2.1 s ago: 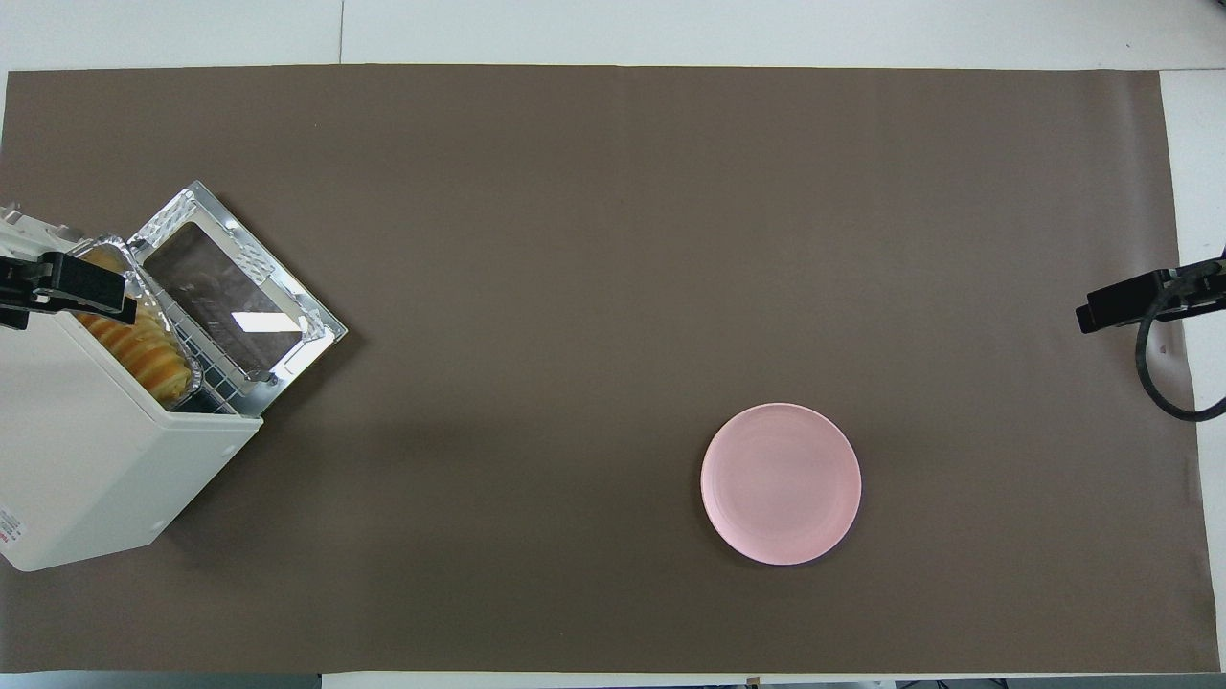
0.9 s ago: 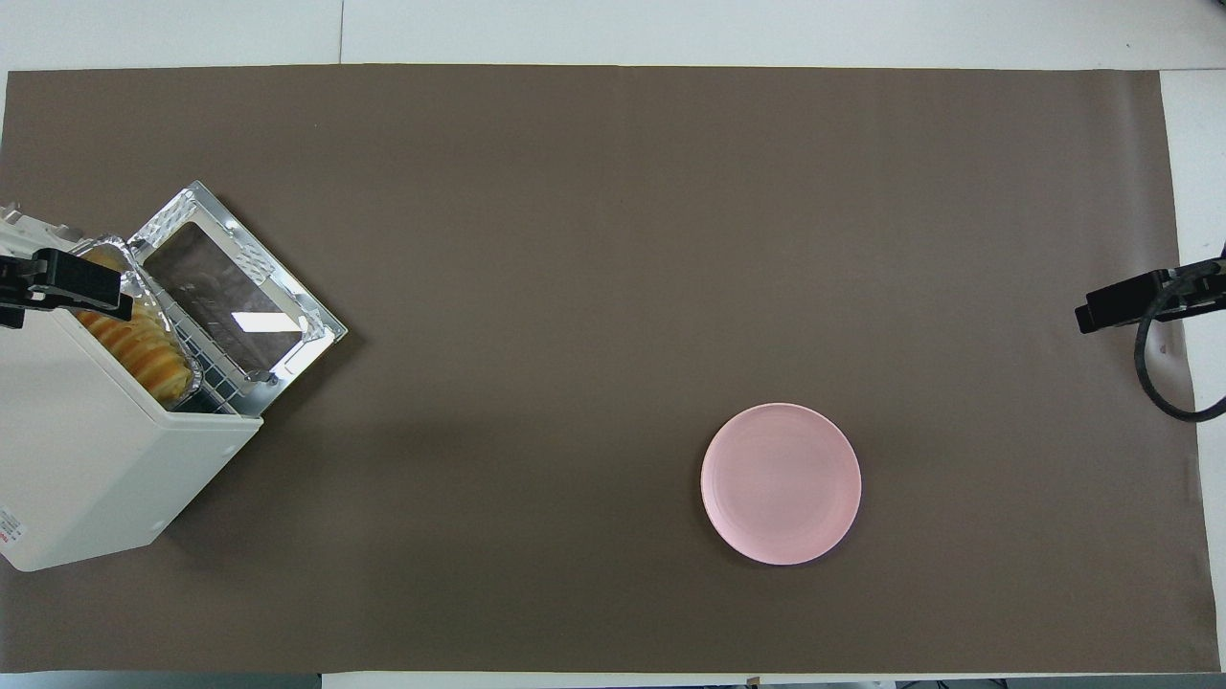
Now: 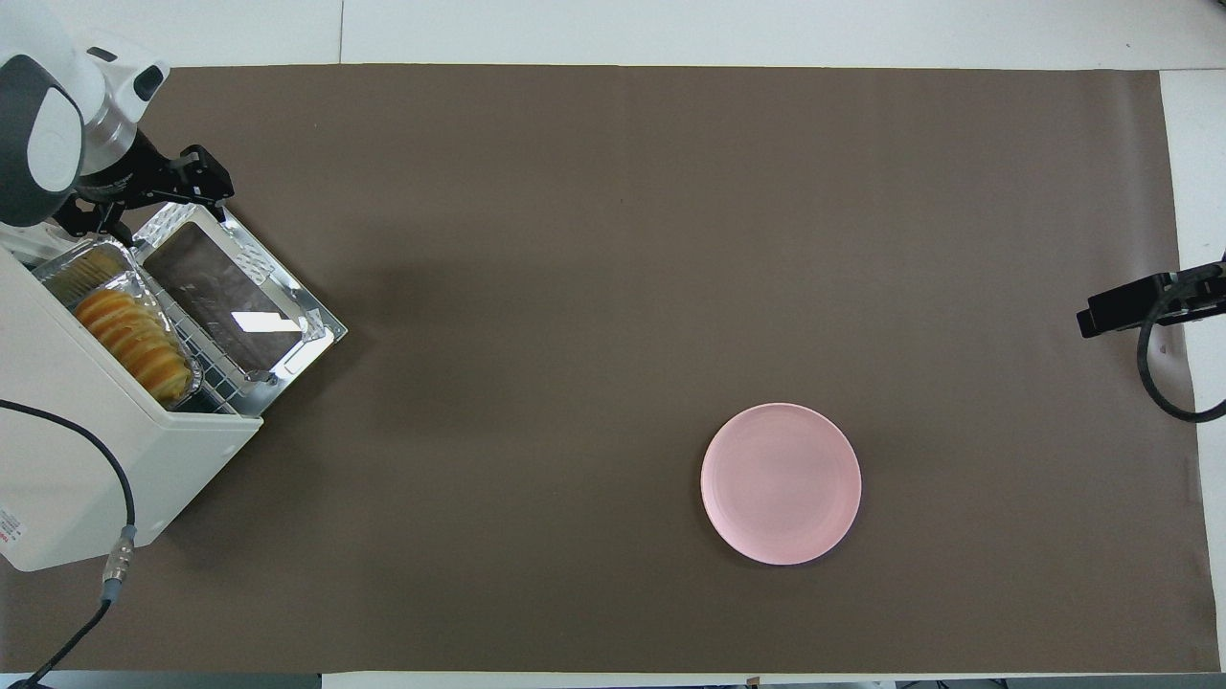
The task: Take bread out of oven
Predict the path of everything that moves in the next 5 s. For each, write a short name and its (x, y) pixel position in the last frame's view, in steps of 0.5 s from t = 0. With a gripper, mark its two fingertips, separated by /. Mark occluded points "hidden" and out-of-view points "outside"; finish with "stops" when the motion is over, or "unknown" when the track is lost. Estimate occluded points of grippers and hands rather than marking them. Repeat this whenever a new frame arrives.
aluminium foil tray: (121, 327) (121, 327) (121, 327) (121, 327) (130, 324) (191, 307) (321, 269) (482, 316) (509, 331) stops
golden ridged bread roll: (134, 344) (134, 344) (134, 344) (134, 344) (144, 340) (206, 316) (341, 267) (493, 320) (518, 337) stops
robot's left gripper: (211, 221)/(125, 246) (228, 251)/(148, 276) (220, 264)/(139, 290) (219, 278)/(151, 302) (203, 297)/(178, 306) (230, 250)/(229, 251) (416, 218)/(415, 218) (564, 307)/(563, 307) (569, 318)/(555, 318) (598, 302)/(528, 302) (349, 204)/(259, 223)
robot's right gripper: (1190, 311)/(1089, 327) (1190, 312)/(1089, 327) (1190, 312)/(1089, 327) (1190, 312)/(1089, 327) (1190, 312)/(1089, 327) (1190, 312)/(1089, 327) (1190, 316)/(1089, 332) (1183, 330)/(1084, 345) (1151, 326)/(1052, 339) (1039, 337)/(942, 346) (923, 335)/(833, 336)

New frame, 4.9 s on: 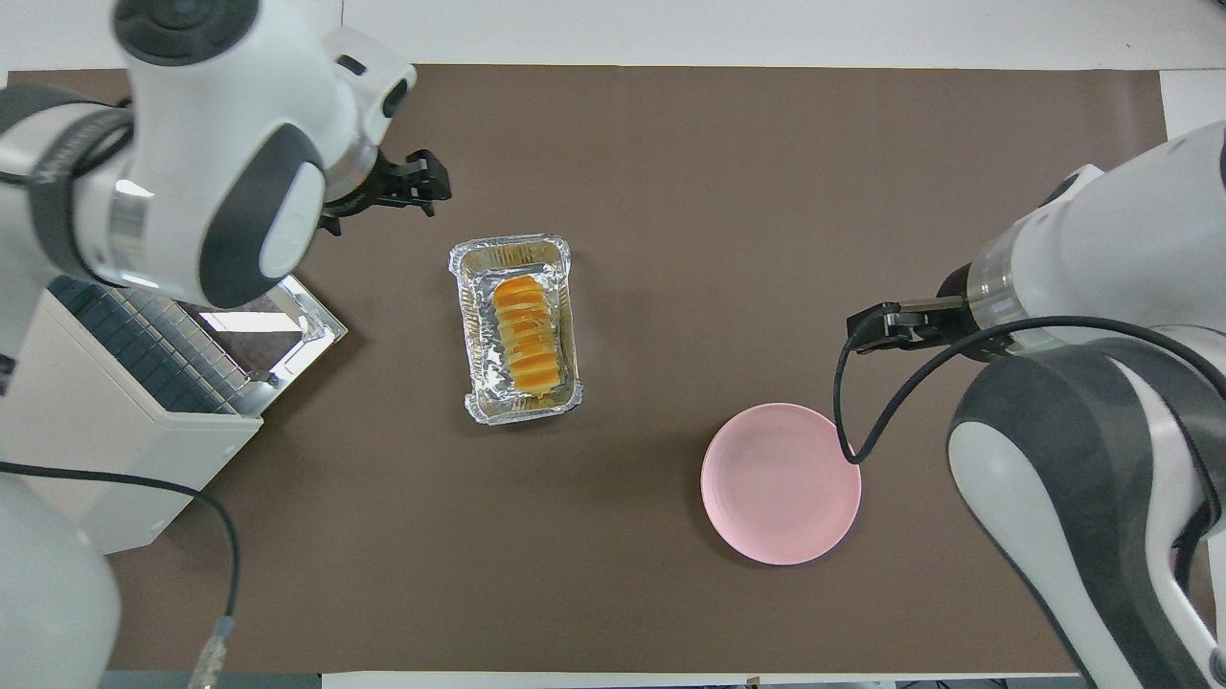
aluminium foil tray: (515, 329) (515, 329) (515, 329) (517, 328) (522, 326) (537, 320) (676, 258) (750, 246) (807, 262) (825, 271) (826, 272)
golden ridged bread roll: (525, 335) (525, 335) (525, 335) (527, 334) (532, 332) (546, 326) (687, 266) (760, 258) (813, 272) (827, 280) (828, 281)
robot's left gripper: (409, 203)/(323, 222) (161, 270)/(59, 283) (100, 352)/outside (103, 363)/outside (106, 356)/outside (151, 350)/(50, 356) (152, 349)/(51, 354) (146, 349)/(43, 354) stops
robot's right gripper: (952, 339)/(860, 342) (751, 341)/(670, 336) (620, 331)/(549, 321) (609, 334)/(549, 331) (582, 332)/(575, 332) (597, 319)/(596, 318) (735, 263)/(734, 263) (864, 253)/(863, 253) (869, 276)/(867, 276) (897, 284)/(849, 281) (883, 271)/(812, 270)

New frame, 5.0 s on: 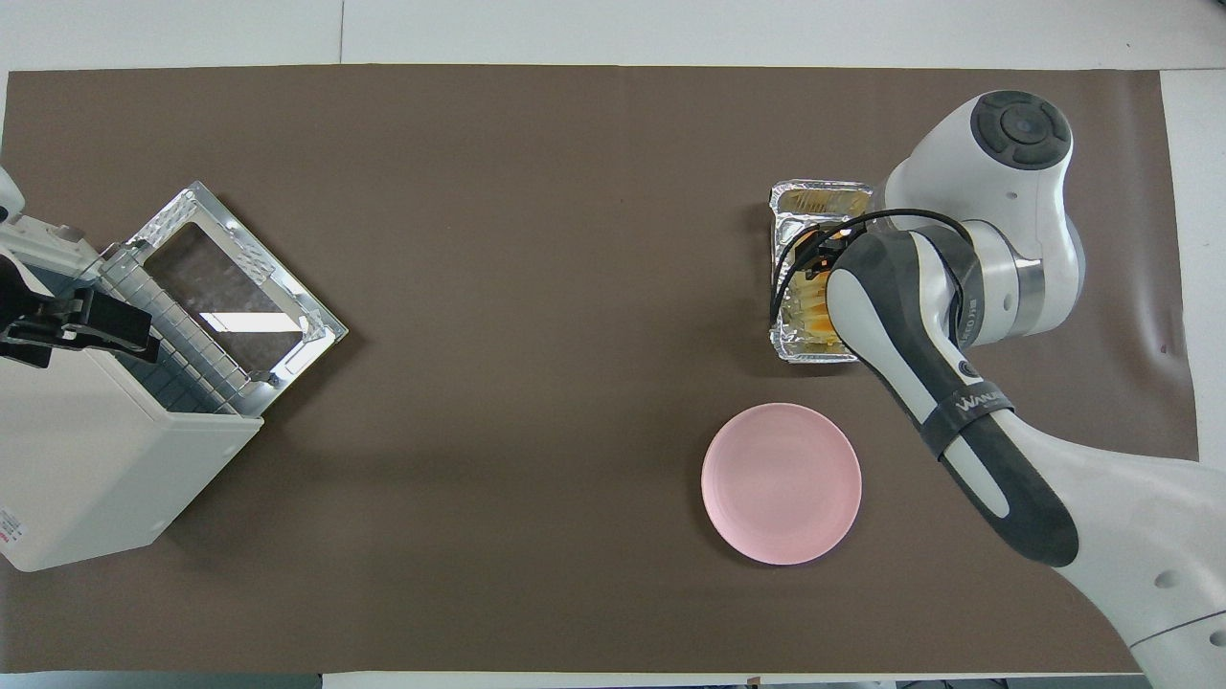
golden ridged bread roll: (828, 281) (828, 281) (828, 281) (825, 283) (840, 286) (856, 366) (826, 461) (788, 496) (778, 489) stops
robot's right gripper: (881, 272)/(810, 271) (866, 271)/(800, 270) (839, 275)/(795, 274) (824, 278)/(814, 278) (843, 280)/(838, 280) (854, 348)/(847, 348) (828, 474)/(821, 473) (790, 494)/(785, 494) (781, 481)/(774, 481) (828, 457)/(766, 450) (981, 376)/(894, 384)

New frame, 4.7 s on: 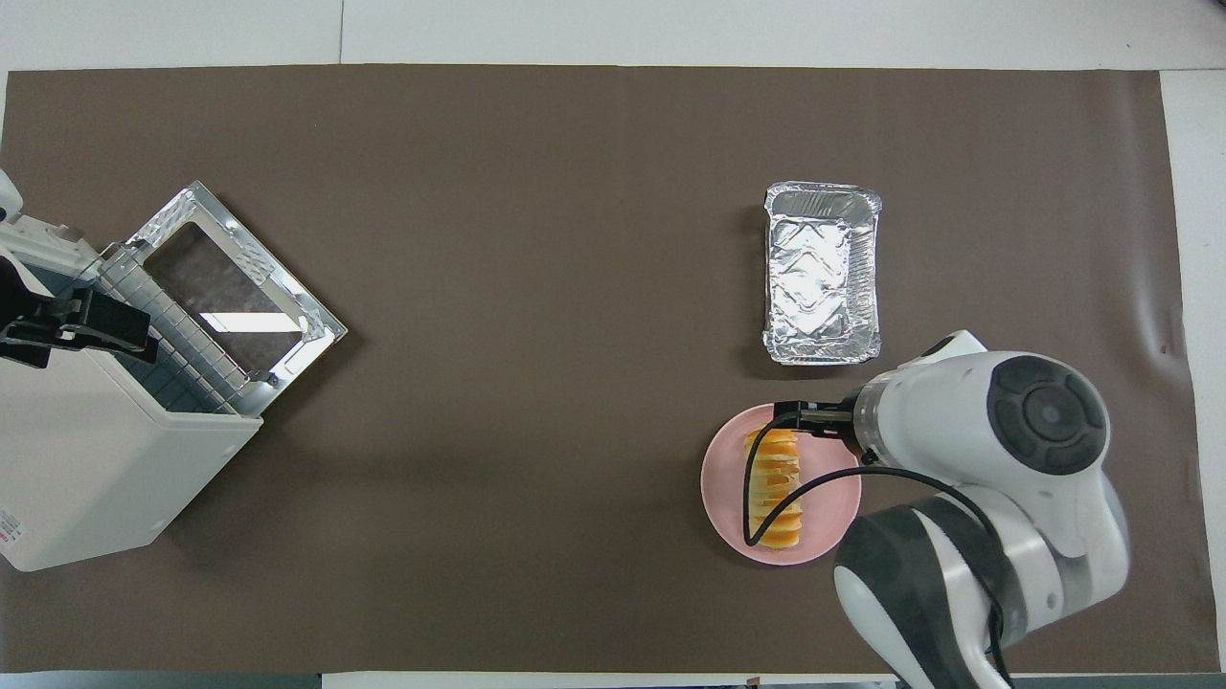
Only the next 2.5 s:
robot's right gripper: (866, 430)/(790, 421) (1028, 368)/(938, 383) (1166, 351)/(1062, 372) (1155, 328)/(1054, 346) (1148, 329)/(1047, 345) (1168, 333)/(1066, 347)

